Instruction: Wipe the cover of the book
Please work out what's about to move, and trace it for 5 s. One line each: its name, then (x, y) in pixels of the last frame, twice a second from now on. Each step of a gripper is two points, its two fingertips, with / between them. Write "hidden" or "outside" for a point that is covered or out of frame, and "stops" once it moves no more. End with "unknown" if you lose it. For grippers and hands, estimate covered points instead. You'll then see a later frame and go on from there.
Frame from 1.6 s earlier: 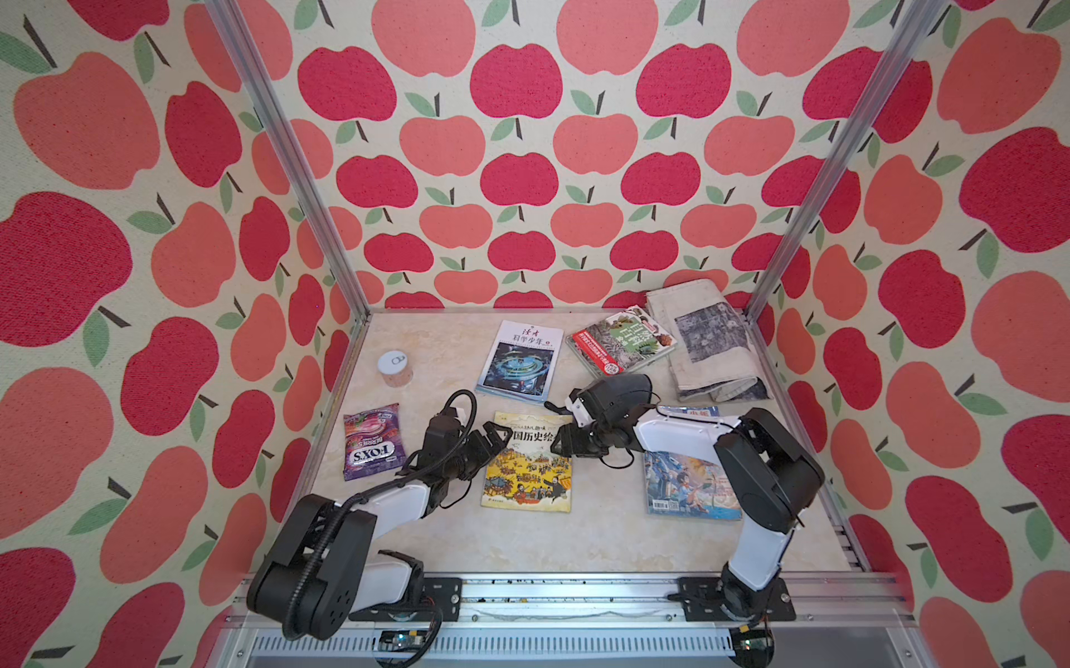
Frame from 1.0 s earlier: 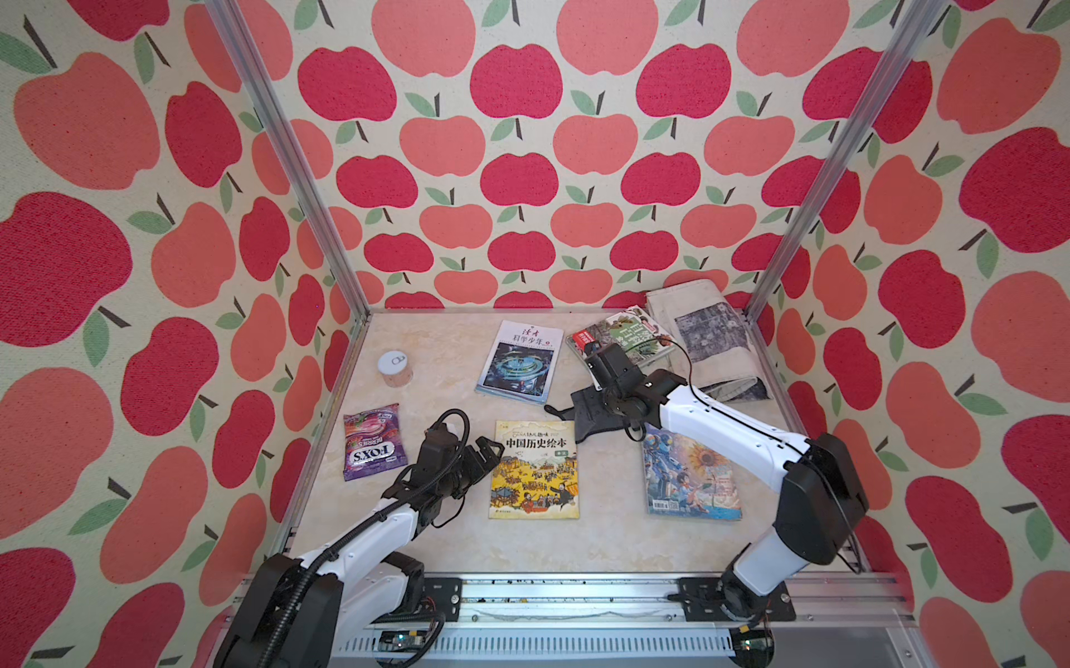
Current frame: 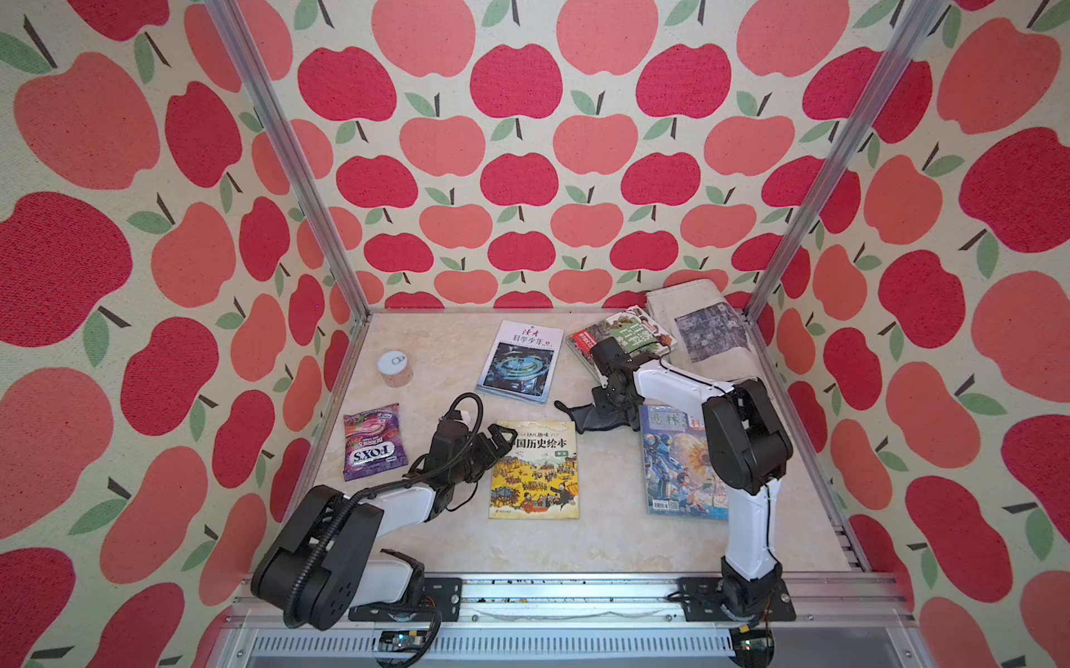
yellow picture book: (535, 469) (545, 472) (547, 471) (527, 462) (553, 471) (559, 469) (560, 466) (574, 472) (570, 470) (557, 465) (552, 463)
dark grey cloth: (604, 411) (579, 449) (553, 474) (532, 460) (568, 464) (568, 451) (542, 437) (561, 438) (567, 441) (557, 440) (546, 434)
left gripper: (497, 426)/(517, 436) (508, 429)/(528, 439) (512, 432)/(532, 441) (488, 433)/(507, 439) (493, 434)/(513, 442) (513, 436)/(534, 446) (517, 432)/(537, 442) (513, 433)/(534, 443) (512, 441)/(532, 452) (516, 448)/(535, 460) (524, 457)/(539, 471)
right gripper: (607, 404)/(620, 407) (583, 435)/(594, 440) (556, 454)/(566, 461) (537, 439)/(547, 446) (576, 445)/(586, 454) (574, 434)/(584, 442) (547, 420)/(557, 428) (568, 420)/(578, 428) (574, 423)/(584, 431) (563, 421)/(573, 430) (551, 415)/(561, 424)

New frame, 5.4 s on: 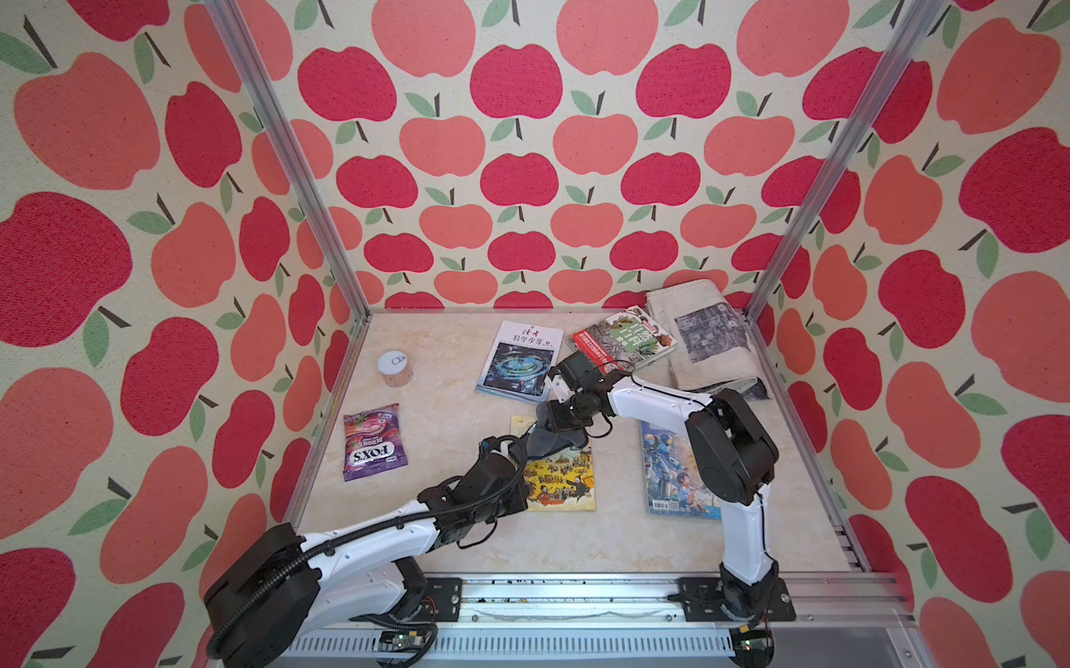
yellow picture book: (552, 463) (552, 463) (564, 473) (582, 489) (578, 485) (549, 453) (547, 449) (551, 444) (553, 443) (554, 451) (555, 465)
dark grey cloth: (550, 433) (536, 430) (546, 437) (588, 462) (610, 498) (583, 455) (581, 453) (583, 438) (581, 429) (582, 436) (585, 454)
left gripper: (520, 486)/(528, 503) (520, 489)/(528, 508) (521, 487)/(530, 505) (519, 482)/(528, 499) (510, 478)/(518, 495) (502, 460)/(510, 477) (499, 431)/(509, 447) (513, 449)/(523, 464) (522, 459)/(533, 475) (517, 456)/(530, 472) (504, 449)/(519, 463)
right gripper: (553, 412)/(563, 421) (539, 409)/(549, 417) (552, 417)/(562, 426) (596, 443)/(606, 451) (615, 477)/(625, 485) (591, 438)/(601, 447) (591, 435)/(602, 443) (593, 421)/(603, 429) (590, 410)/(600, 418) (590, 416)/(600, 425) (591, 434)/(602, 442)

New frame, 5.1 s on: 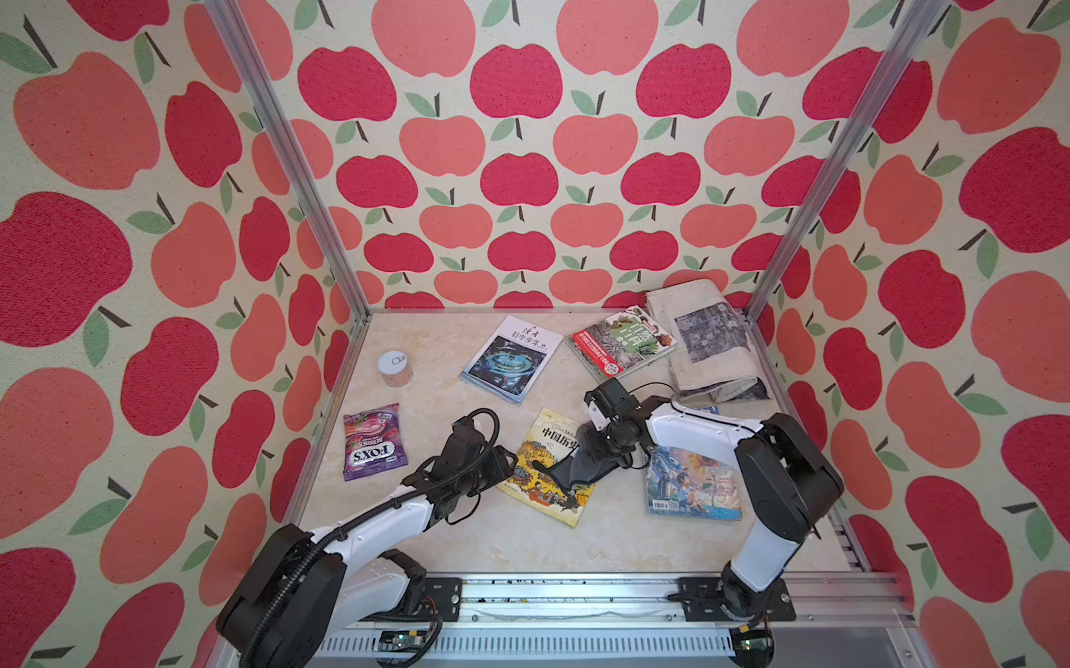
dark grey cloth: (585, 458) (578, 451) (562, 433) (569, 447) (576, 462) (590, 500) (575, 513) (560, 511) (568, 516) (549, 518) (537, 521)
left gripper: (502, 448)/(517, 461) (505, 445)/(522, 458) (532, 451)/(547, 466) (525, 451)/(543, 464) (519, 451)/(539, 463) (527, 441)/(547, 453) (531, 438)/(551, 448) (530, 437)/(550, 446) (510, 438)/(531, 446) (493, 443)/(514, 451) (492, 444)/(513, 453)
right gripper: (592, 438)/(602, 446) (585, 429)/(595, 438) (567, 412)/(577, 421) (575, 427)/(585, 435) (584, 441)/(594, 449) (597, 475)/(607, 483) (580, 487)/(590, 496) (564, 486)/(574, 494) (572, 491)/(582, 499) (553, 491)/(563, 499) (540, 493)/(550, 501)

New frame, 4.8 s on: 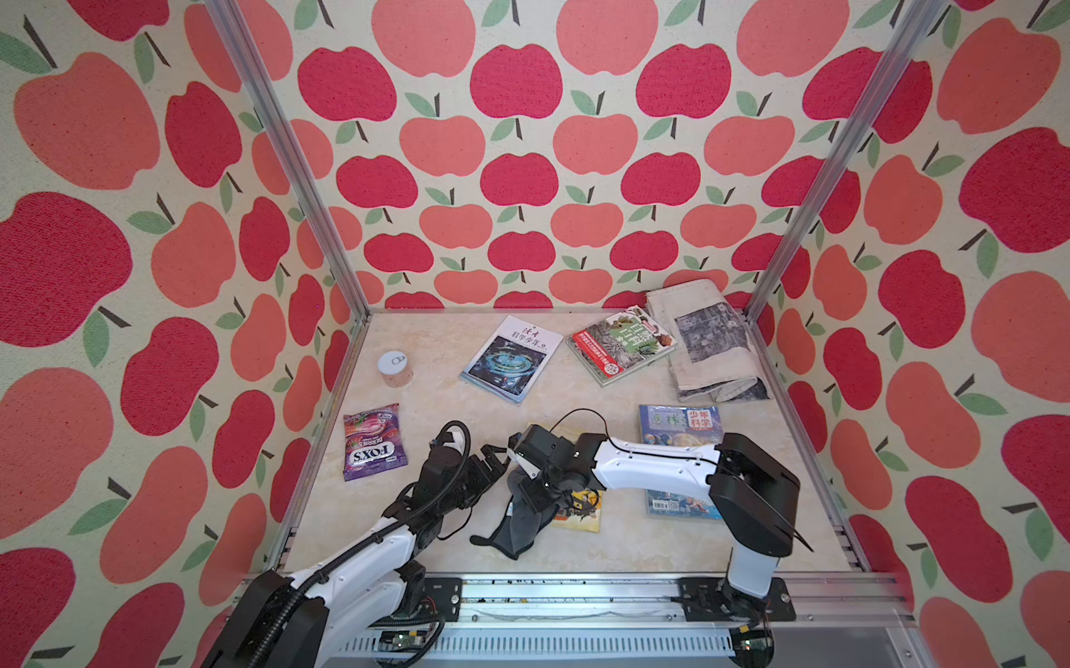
yellow picture book: (558, 476) (558, 476) (558, 476) (558, 476) (559, 476) (563, 477) (563, 478) (563, 478) (563, 478) (563, 478) (577, 506)
dark grey cloth: (523, 516) (558, 529) (574, 528) (542, 504) (536, 509) (582, 512) (564, 503) (530, 491) (533, 506) (535, 461) (539, 475)
right gripper: (527, 488)/(537, 496) (560, 500)/(570, 509) (577, 500)/(587, 508) (546, 475)/(556, 484) (540, 479)/(550, 487) (589, 483)/(599, 492) (570, 475)/(580, 483) (535, 463)/(545, 471) (538, 475)/(548, 483) (540, 438)/(550, 446) (544, 452)/(554, 461)

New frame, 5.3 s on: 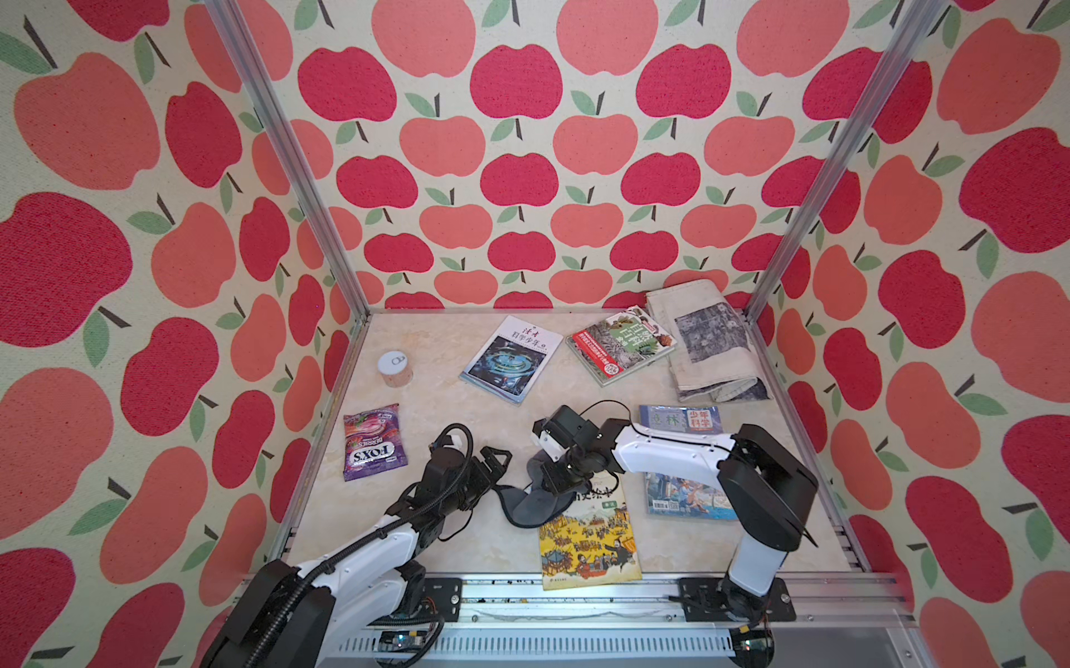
yellow picture book: (587, 528) (587, 528) (587, 528) (587, 514) (587, 501) (589, 488) (585, 477) (581, 469) stops
dark grey cloth: (542, 494) (562, 493) (612, 551) (601, 521) (590, 491) (579, 467) (562, 473) (567, 507) (580, 482) (590, 496) (594, 474)
left gripper: (490, 448)/(512, 454) (510, 438)/(532, 448) (528, 449)/(548, 463) (530, 449)/(547, 460) (532, 448)/(546, 457) (534, 447)/(546, 455) (533, 437)/(543, 445) stops
right gripper: (547, 471)/(557, 479) (570, 469)/(580, 478) (622, 523)/(632, 531) (611, 495)/(621, 503) (600, 467)/(610, 476) (588, 445)/(598, 453) (570, 449)/(580, 458) (576, 481)/(586, 489) (589, 459)/(599, 467) (599, 472)/(609, 481) (605, 453)/(615, 461)

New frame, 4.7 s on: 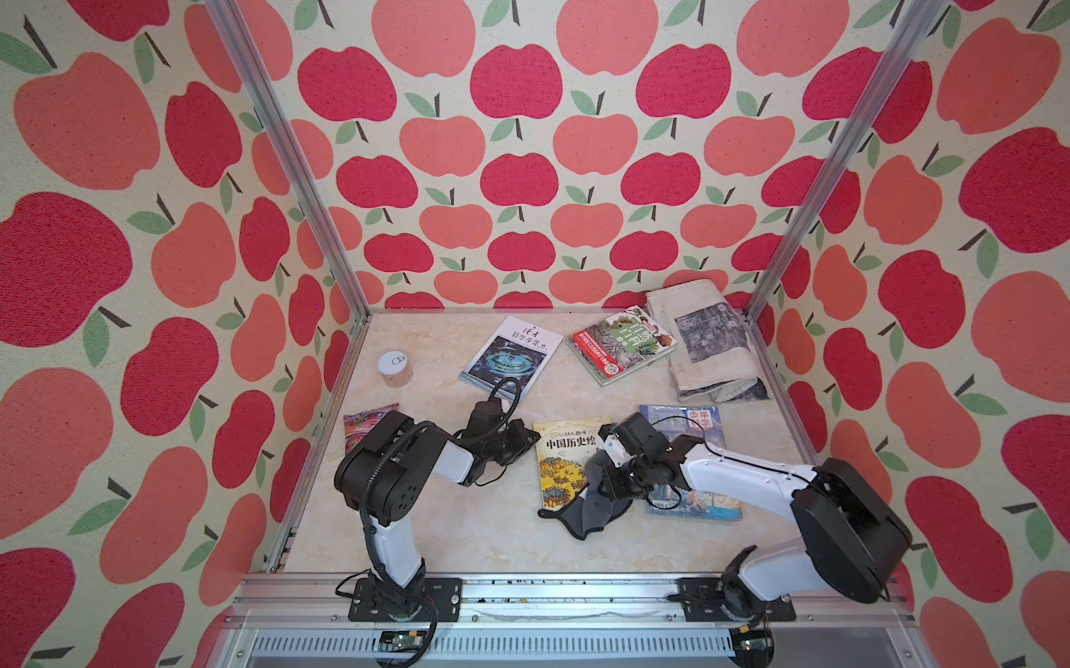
yellow picture book: (583, 466) (583, 466) (583, 468) (584, 468) (585, 468) (585, 468) (585, 468) (586, 467) (589, 466) (588, 471) (577, 494)
dark grey cloth: (594, 501) (594, 456) (588, 431) (572, 468) (555, 506) (545, 510) (539, 492) (547, 515) (575, 496) (565, 439) (557, 421)
left gripper: (530, 429)/(540, 438) (530, 429)/(540, 438) (533, 431)/(543, 438) (533, 430)/(543, 438) (533, 429)/(543, 438) (533, 429)/(543, 438) (533, 429)/(543, 438) (534, 429)/(544, 438) (535, 430)/(545, 438) (535, 436)/(545, 444) (527, 451)/(535, 461)
right gripper: (604, 478)/(614, 486) (605, 436)/(615, 444) (599, 412)/(609, 421) (581, 447)/(591, 455) (564, 481)/(574, 489) (554, 484)/(564, 493) (549, 468)/(559, 476) (556, 487)/(566, 496) (584, 473)/(595, 481) (572, 417)/(582, 426) (558, 401)/(568, 409)

